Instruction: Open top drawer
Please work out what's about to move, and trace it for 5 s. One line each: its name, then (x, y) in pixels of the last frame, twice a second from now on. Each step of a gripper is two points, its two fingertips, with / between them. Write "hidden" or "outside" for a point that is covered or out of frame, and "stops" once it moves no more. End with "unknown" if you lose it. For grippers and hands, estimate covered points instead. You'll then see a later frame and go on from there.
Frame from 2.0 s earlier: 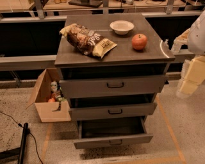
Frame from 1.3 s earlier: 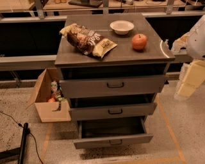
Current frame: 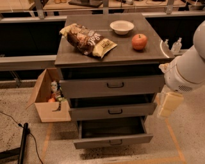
robot gripper with yellow fingers: (159, 66)/(160, 117) (155, 70)/(157, 118) (150, 74)/(154, 119) (146, 76)/(152, 119) (145, 77)/(149, 116) (143, 74)/(146, 111) (141, 71)/(143, 107) (139, 73)/(141, 104) (137, 74)/(139, 102) (137, 77)/(138, 95) (137, 80)/(137, 88)

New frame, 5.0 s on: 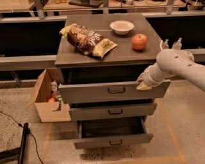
gray drawer with black handle: (114, 82) (114, 83) (114, 85) (114, 85) (114, 85) (114, 85) (114, 85) (114, 85) (114, 85) (114, 85) (114, 87)
robot gripper with yellow fingers: (137, 80)/(137, 88) (139, 81)/(139, 88) (140, 82)/(140, 87) (141, 72)/(142, 87) (141, 66)/(143, 87) (141, 70)/(142, 82) (140, 75)/(141, 77) (137, 76)/(138, 79) (136, 78)/(137, 80) (135, 79)/(136, 81) (135, 82)/(135, 84)

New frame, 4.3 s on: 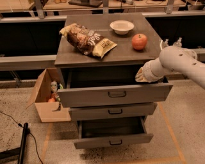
gray drawer with black handle: (114, 85) (114, 86) (115, 88) (115, 90) (115, 91) (115, 92) (115, 92) (116, 95) (116, 95) (116, 97) (116, 98)
robot gripper with yellow fingers: (135, 78)/(136, 80) (135, 81)/(136, 83) (134, 83)/(135, 86) (134, 86)/(135, 89) (134, 88)/(135, 91) (134, 90)/(135, 93) (133, 93)/(135, 95) (130, 95)/(131, 98) (128, 98)/(130, 101) (132, 100)/(134, 103) (135, 103)/(138, 105)

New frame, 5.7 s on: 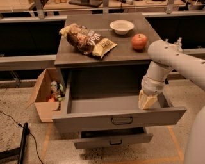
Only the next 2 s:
gray drawer with black handle: (117, 100) (118, 105) (119, 108) stops
robot gripper with yellow fingers: (140, 107)/(143, 109) (142, 115)/(145, 117) (143, 121)/(146, 123) (145, 117)/(148, 119) (152, 106)/(155, 108)

